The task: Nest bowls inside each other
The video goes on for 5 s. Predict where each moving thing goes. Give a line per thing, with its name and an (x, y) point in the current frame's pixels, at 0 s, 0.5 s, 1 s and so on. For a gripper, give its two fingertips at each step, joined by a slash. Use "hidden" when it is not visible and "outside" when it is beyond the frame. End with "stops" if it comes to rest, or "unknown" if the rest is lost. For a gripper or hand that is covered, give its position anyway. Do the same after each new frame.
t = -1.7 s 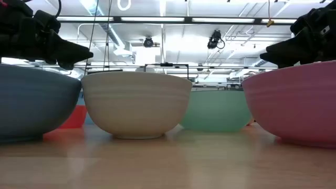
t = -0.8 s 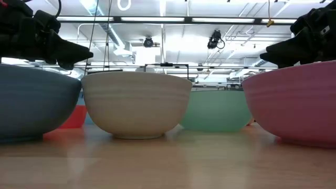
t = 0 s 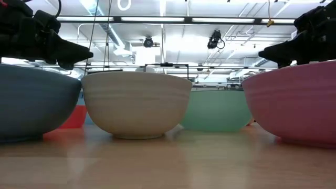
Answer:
light blue translucent bowl: (104, 109) (104, 109) (104, 109) (104, 109) (104, 109) (104, 109) (104, 109) (104, 109) (110, 102) (119, 89) (129, 77)
robot's left gripper: (92, 55)/(87, 51) (90, 26)/(85, 17) (90, 23)/(84, 13) (100, 37)/(98, 30) (105, 49)/(102, 43) (91, 72)/(86, 73) (94, 78)/(88, 80) (98, 98)/(94, 101) (102, 105)/(100, 107) (104, 106)/(104, 106) (134, 67)/(134, 67)
robot's right gripper: (263, 50)/(259, 53) (263, 38)/(259, 44) (266, 15)/(261, 23) (248, 28)/(247, 34) (231, 41)/(233, 44) (247, 52)/(250, 55) (254, 48)/(258, 51) (256, 42)/(260, 47) (257, 42)/(260, 46) (256, 42)/(260, 46) (254, 42)/(257, 45)

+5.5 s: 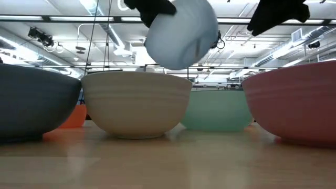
light blue translucent bowl: (182, 33) (198, 66) (208, 77) (208, 88) (209, 89) (213, 93) (216, 96) (217, 98) (217, 98) (219, 100) (219, 101)
beige bowl: (136, 104) (136, 104) (126, 103) (121, 102) stops
slate grey bowl: (17, 102) (17, 102) (8, 102) (4, 102) stops
robot's left gripper: (175, 13)/(175, 12) (196, 44)/(195, 43) (198, 35)/(198, 30) (182, 20)/(181, 16) outside outside outside outside outside outside outside
robot's right gripper: (249, 29)/(253, 32) outside/(256, 5) outside/(257, 6) outside/(239, 7) (209, 45)/(213, 52) (207, 60)/(211, 66) (224, 80)/(228, 84) (202, 29)/(205, 36) (179, 65)/(183, 69) (184, 80)/(188, 83) (187, 77)/(190, 80)

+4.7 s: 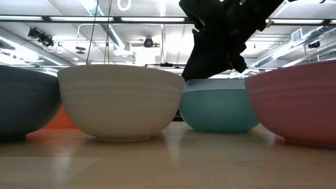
light blue translucent bowl: (220, 102) (219, 100) (218, 99) (218, 99) (218, 99) (218, 99) (218, 99) (218, 98) (220, 97) (226, 98) (228, 98)
mint green translucent bowl: (221, 110) (220, 110) (219, 110) (219, 110) (219, 110) (219, 110) (219, 110) (220, 110) (222, 110) (227, 111) (228, 111)
robot's left gripper: outside outside (103, 39)/(101, 37) (116, 27)/(114, 25) (119, 26)/(117, 24) (116, 29)/(114, 27) (114, 31)/(112, 29) (112, 32)/(110, 30) (113, 32)/(111, 30) (113, 32)/(111, 30) (117, 29)/(116, 27)
robot's right gripper: (184, 80)/(188, 83) (188, 54)/(191, 57) outside (255, 52)/(257, 52) (254, 64)/(251, 62) (248, 82)/(244, 79) (245, 104)/(241, 101) (239, 111)/(237, 108) (249, 119)/(249, 119) (247, 100)/(247, 100) (220, 39)/(220, 39)

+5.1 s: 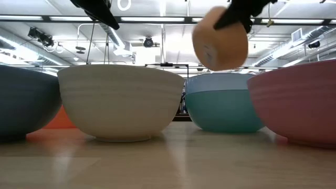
peach orange bowl: (220, 40) (219, 46) (234, 58) (232, 96) stops
dark green bowl: hidden hidden hidden hidden hidden hidden hidden hidden hidden (197, 21) (206, 33)
robot's left gripper: (118, 28)/(117, 26) (118, 28)/(117, 26) (120, 27)/(119, 24) (120, 27)/(119, 25) (106, 39)/(103, 38) (96, 74)/(90, 75) (110, 93)/(104, 95) (113, 102)/(110, 104) (133, 85)/(132, 85) (178, 18)/(178, 18) (204, 47)/(204, 47)
robot's right gripper: (214, 27)/(214, 27) (213, 33)/(213, 33) (228, 50)/(228, 50) (235, 48)/(235, 58) outside/(244, 3) outside outside outside outside outside outside

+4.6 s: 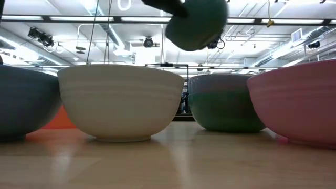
dark green bowl: (197, 21) (209, 36) (220, 52) (228, 66) (230, 77) (232, 89) (232, 91) stops
dusty pink bowl: (321, 103) (321, 103) (321, 103) (321, 103) (321, 103) (321, 103) (321, 103) (321, 103) (331, 77) (255, 39) (232, 67)
robot's left gripper: (187, 17)/(187, 17) (204, 52)/(204, 52) (211, 48)/(209, 48) (212, 47)/(210, 45) (175, 18)/(170, 14) outside outside outside outside outside (109, 1)/outside
robot's right gripper: outside outside outside outside outside/(289, 9) outside outside outside outside (249, 52)/(249, 52) (242, 64)/(243, 65)

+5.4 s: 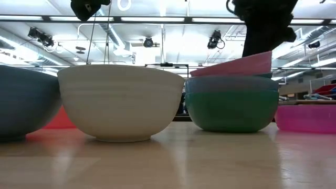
beige bowl: (121, 102) (121, 102) (121, 102) (121, 102) (121, 102) (121, 102) (135, 97) (162, 82) (191, 60) (220, 39) (227, 50)
robot's left gripper: (109, 2)/outside (106, 4)/outside (74, 41)/(53, 30) (100, 52)/(77, 46) (88, 68)/(64, 60) (100, 66)/(81, 55) (127, 106)/(120, 104) (187, 14)/(186, 14) (219, 30)/(219, 29) (233, 28)/(234, 26) (222, 25)/(225, 15)
robot's right gripper: (245, 59)/(251, 63) (269, 27)/(275, 36) (271, 15)/(277, 26) (272, 15)/(277, 26) (277, 18)/(279, 27) (285, 20)/(284, 29) (290, 26)/(288, 33) (287, 27)/(286, 33) (310, 32)/(311, 36) (318, 27)/(319, 32) (320, 28)/(321, 33)

